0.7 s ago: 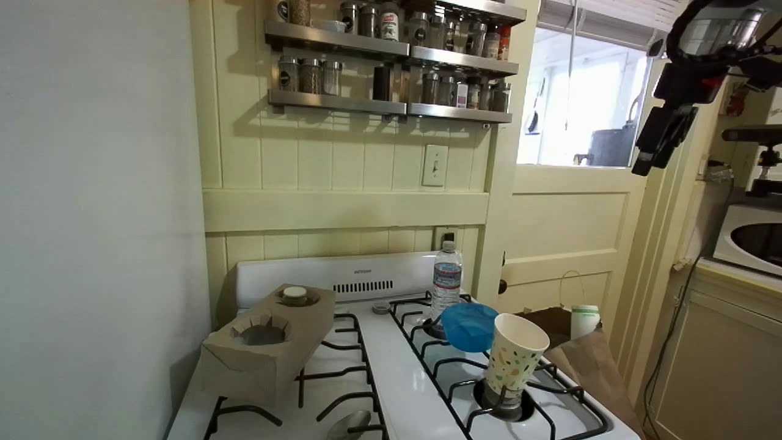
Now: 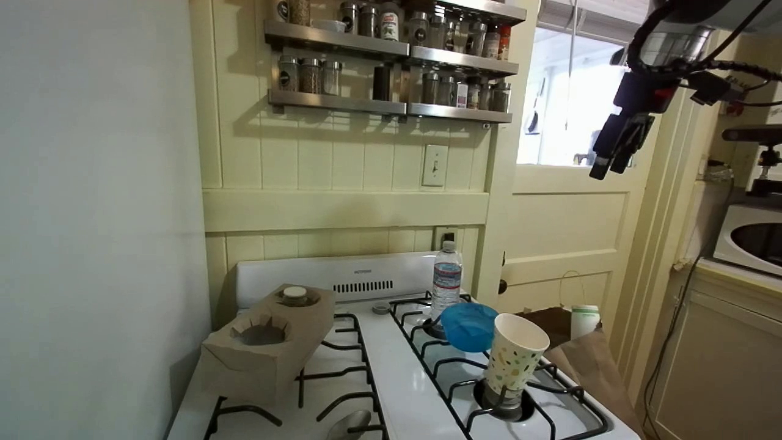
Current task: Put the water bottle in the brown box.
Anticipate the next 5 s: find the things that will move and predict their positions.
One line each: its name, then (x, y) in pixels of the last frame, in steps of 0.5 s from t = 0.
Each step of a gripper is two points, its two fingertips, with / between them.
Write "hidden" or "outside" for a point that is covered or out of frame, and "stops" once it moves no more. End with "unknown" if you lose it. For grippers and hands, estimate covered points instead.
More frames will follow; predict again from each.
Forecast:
clear plastic water bottle: (446, 285) (446, 285) (446, 285) (446, 285) (446, 285) (446, 285) (446, 285) (446, 285) (446, 285) (446, 285) (444, 266)
gripper: (615, 173)/(597, 179) (616, 172)/(597, 178) (616, 172)/(597, 178) (548, 184)/(535, 193) (477, 207)/(470, 221) (462, 230)/(446, 239) (476, 231)/(460, 239) (475, 237)/(459, 245) (456, 240)/(443, 247) (452, 246)/(442, 252) (458, 248)/(453, 251)

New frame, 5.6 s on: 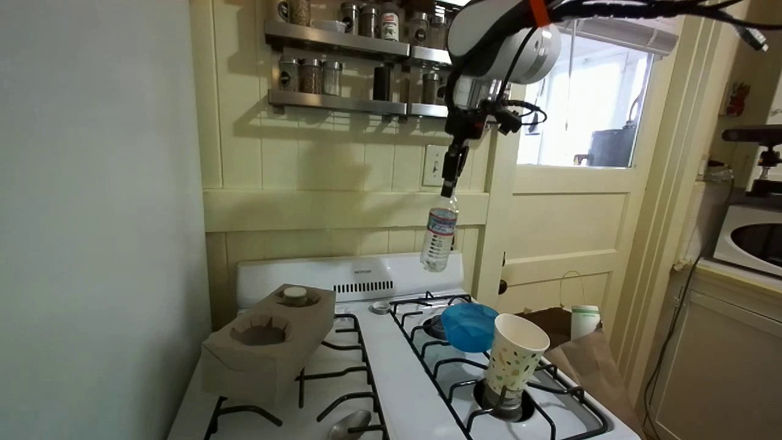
clear plastic water bottle: (440, 233) (404, 203) (392, 206) (331, 221) (275, 236) (251, 250) (255, 270) (255, 288) (252, 303) (254, 312) (261, 317)
gripper: (449, 192)/(446, 195) (412, 152)/(414, 155) (404, 149)/(408, 153) (332, 166)/(338, 170) (274, 163)/(284, 168) (252, 178)/(265, 183) (255, 195)/(268, 200) (265, 213)/(277, 218) (253, 230)/(265, 234) (239, 248)/(254, 253) (237, 197)/(271, 207)

